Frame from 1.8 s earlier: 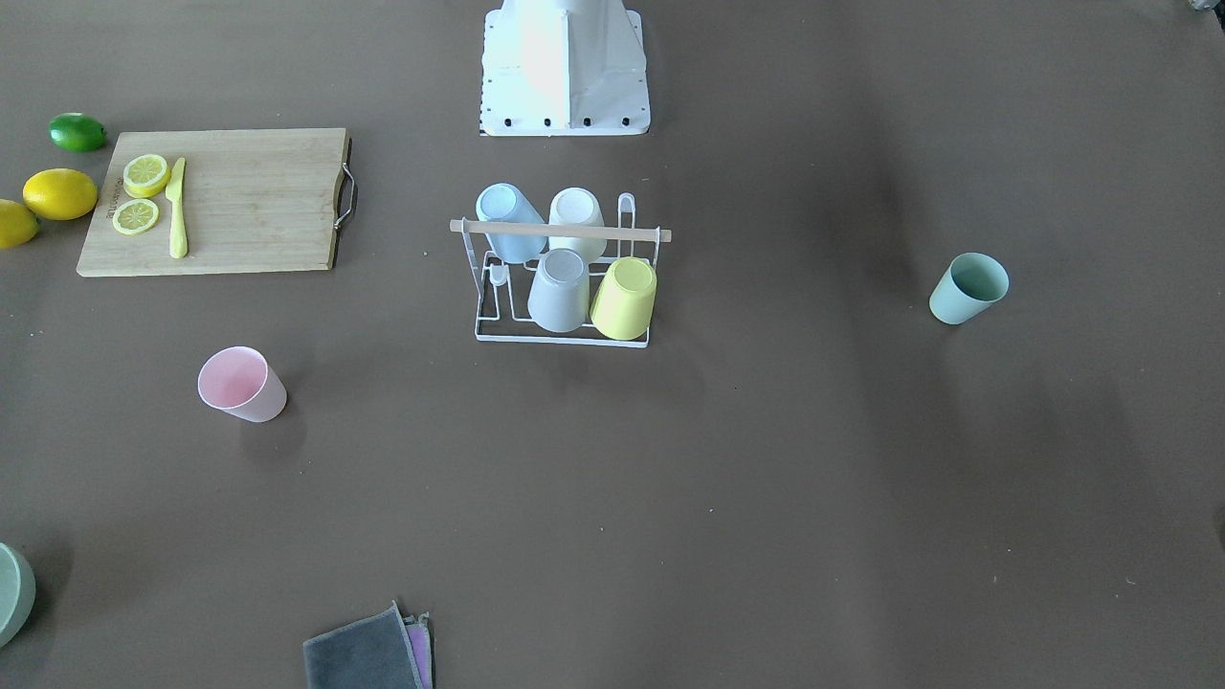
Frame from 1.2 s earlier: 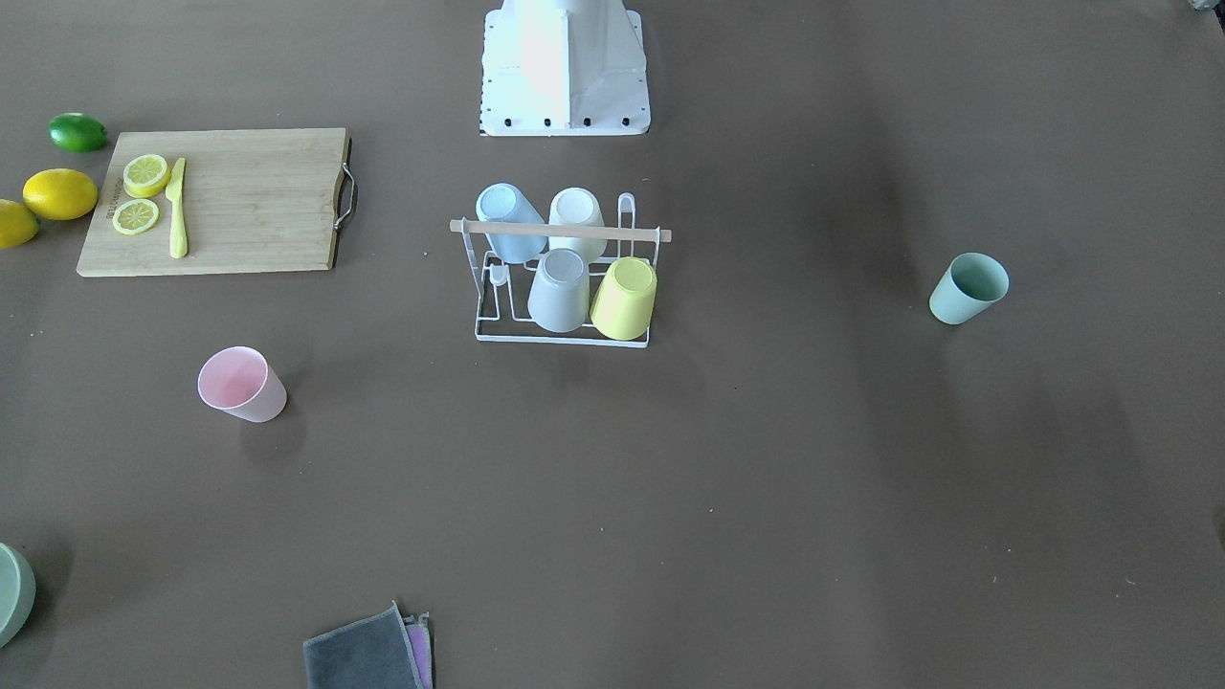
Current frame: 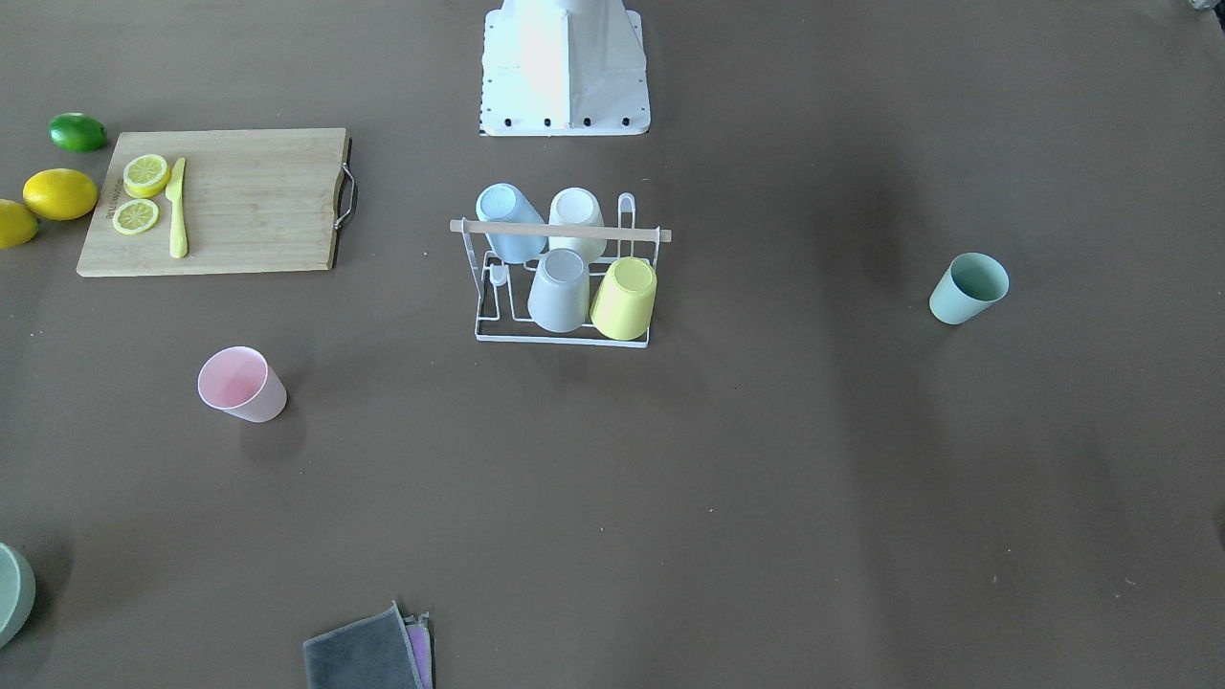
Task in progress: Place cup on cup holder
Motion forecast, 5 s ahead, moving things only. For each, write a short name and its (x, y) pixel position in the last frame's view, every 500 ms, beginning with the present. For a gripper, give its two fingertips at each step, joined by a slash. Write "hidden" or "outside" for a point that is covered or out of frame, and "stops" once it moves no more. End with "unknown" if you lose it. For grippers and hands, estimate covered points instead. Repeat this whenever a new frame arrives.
robot's left gripper: outside outside outside/(1180, 313) outside/(1161, 322) (1178, 348)/(1105, 326) (1078, 352)/(1009, 335) (1050, 360)/(980, 352) (1045, 364)/(975, 355) (1020, 349)/(955, 342) (1003, 339)/(939, 334) (991, 325)/(929, 320)
robot's right gripper: outside outside outside outside outside (14, 374)/outside (86, 360)/outside (199, 375)/(116, 433) (241, 371)/(189, 439) (283, 348)/(243, 418) (308, 348)/(283, 421)

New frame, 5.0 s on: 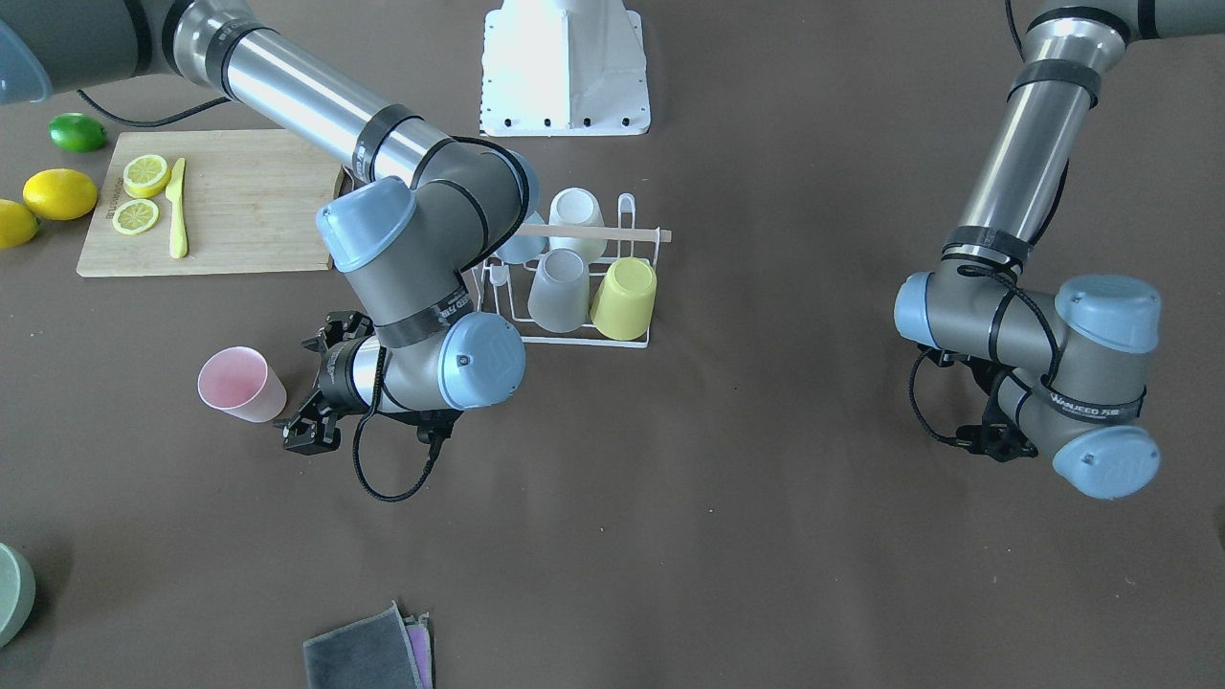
pink cup: (241, 385) (242, 384) (245, 383) (248, 382) (250, 381) (245, 384) (239, 387) (227, 390) (215, 392) (198, 399) (142, 441)
robot's left gripper: (992, 325)/(929, 320) (990, 317)/(928, 312) (995, 311)/(934, 307) (993, 306)/(933, 301) (992, 305)/(932, 300) (986, 302)/(933, 298) (978, 299)/(934, 295) (979, 299)/(935, 295) (1007, 308)/(960, 304) (1028, 321)/(981, 315) (1054, 338)/(1006, 325)
robot's right gripper: (308, 348)/(283, 421) (281, 358)/(270, 433) (233, 378)/(226, 456) (231, 372)/(206, 447) (271, 356)/(226, 420) (272, 360)/(223, 424) (280, 364)/(235, 425) (283, 359)/(244, 418) (269, 366)/(242, 413) (231, 376)/(204, 427) (145, 403)/(106, 458)

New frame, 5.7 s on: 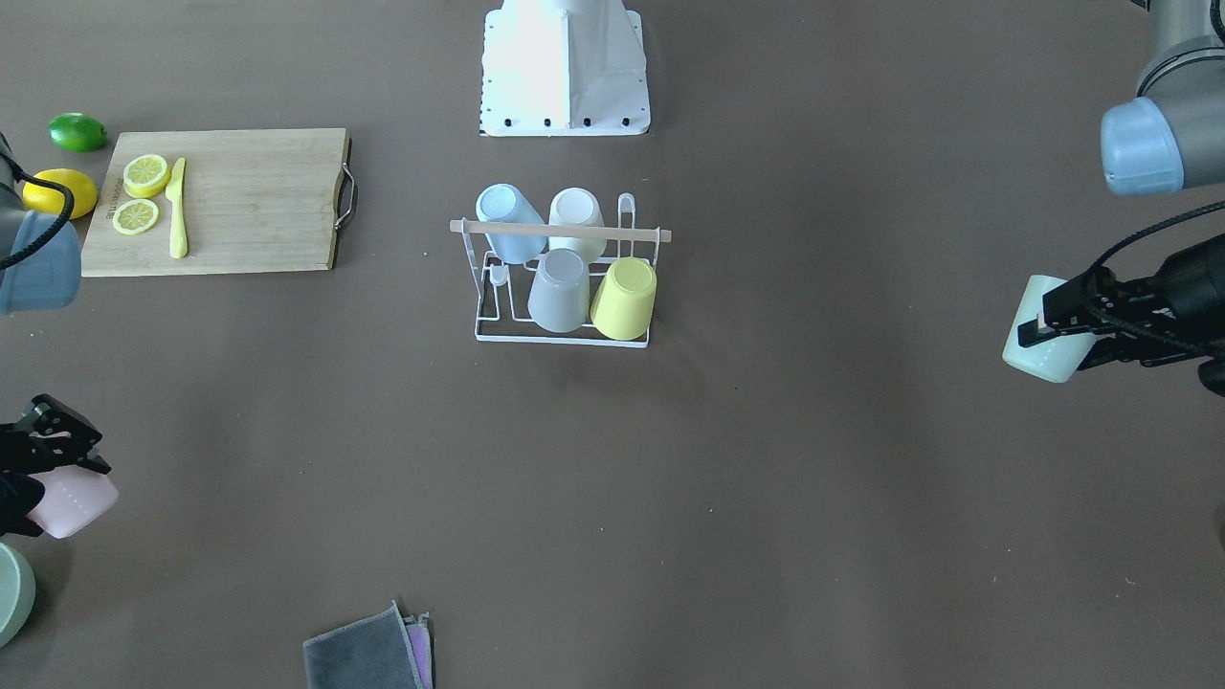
pink cup: (65, 500) (98, 497) (165, 488) (272, 464) (284, 436) (295, 408) (338, 382) (392, 357) (430, 325) (464, 290) (498, 254)
mint green cup: (1051, 329) (1050, 321) (1048, 311) (1015, 283) (881, 214) (747, 145) (683, 122) (645, 116) (637, 126) (637, 141) (637, 155)
robot's left gripper: (1070, 360)/(1022, 339) (1063, 359)/(1016, 329) (1068, 349)/(1022, 309) (1069, 334)/(1018, 281) (935, 273)/(889, 207) (742, 160)/(714, 96) (674, 143)/(653, 91) (645, 122)/(628, 74) (648, 133)/(632, 88) (648, 145)/(631, 101) (643, 162)/(626, 118)
robot's right gripper: (103, 467)/(44, 522) (142, 478)/(79, 532) (222, 477)/(158, 533) (320, 451)/(260, 507) (327, 427)/(270, 482) (307, 393)/(258, 447) (351, 371)/(307, 425) (401, 340)/(361, 399) (510, 299)/(476, 358) (539, 250)/(507, 303) (536, 218)/(507, 268)

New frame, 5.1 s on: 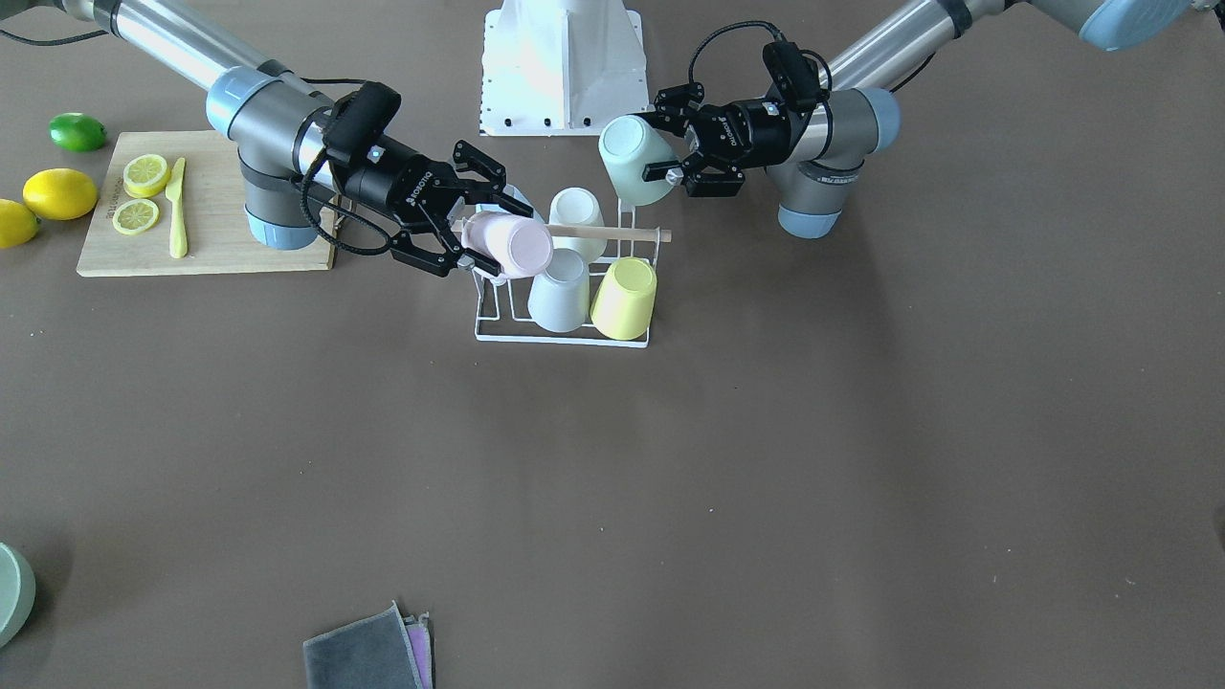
pink cup: (507, 245) (505, 253) (502, 263) (497, 275) stops
mint green cup: (637, 159) (634, 167) (631, 173) (628, 174) (626, 180) (627, 194) (627, 209) stops
robot's left gripper: (643, 166)/(625, 123) (643, 175)/(624, 131) (636, 180)/(617, 136) (631, 182)/(614, 138) (631, 182)/(614, 138) (641, 189)/(616, 128) (643, 189)/(618, 127) (649, 212)/(620, 151) (682, 301)/(638, 239) (777, 424)/(712, 369) (906, 455)/(830, 420)
robot's right gripper: (533, 220)/(503, 269) (530, 232)/(497, 278) (532, 234)/(495, 284) (527, 225)/(480, 286) (454, 254)/(407, 321) (280, 328)/(226, 392) (94, 357)/(27, 401) outside outside outside outside

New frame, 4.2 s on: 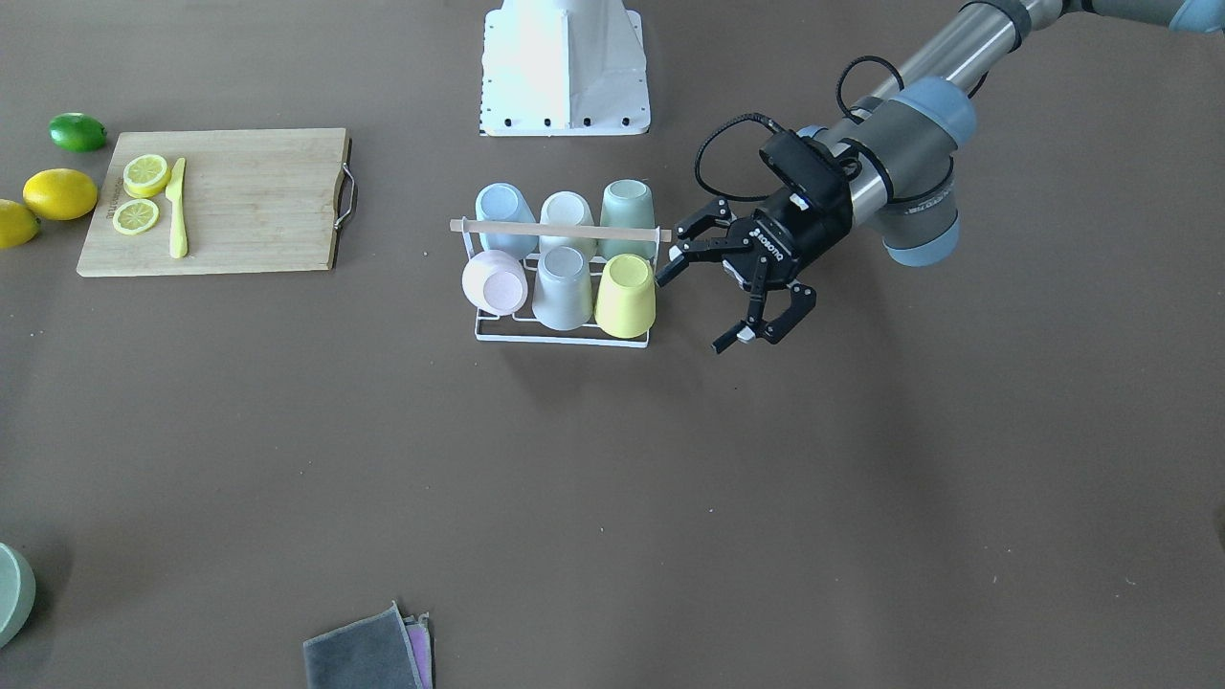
robot's left gripper: (709, 344)/(657, 283) (812, 448)/(743, 399) (956, 441)/(877, 413) (1146, 387)/(1065, 376) outside/(1201, 302) outside outside outside outside stops

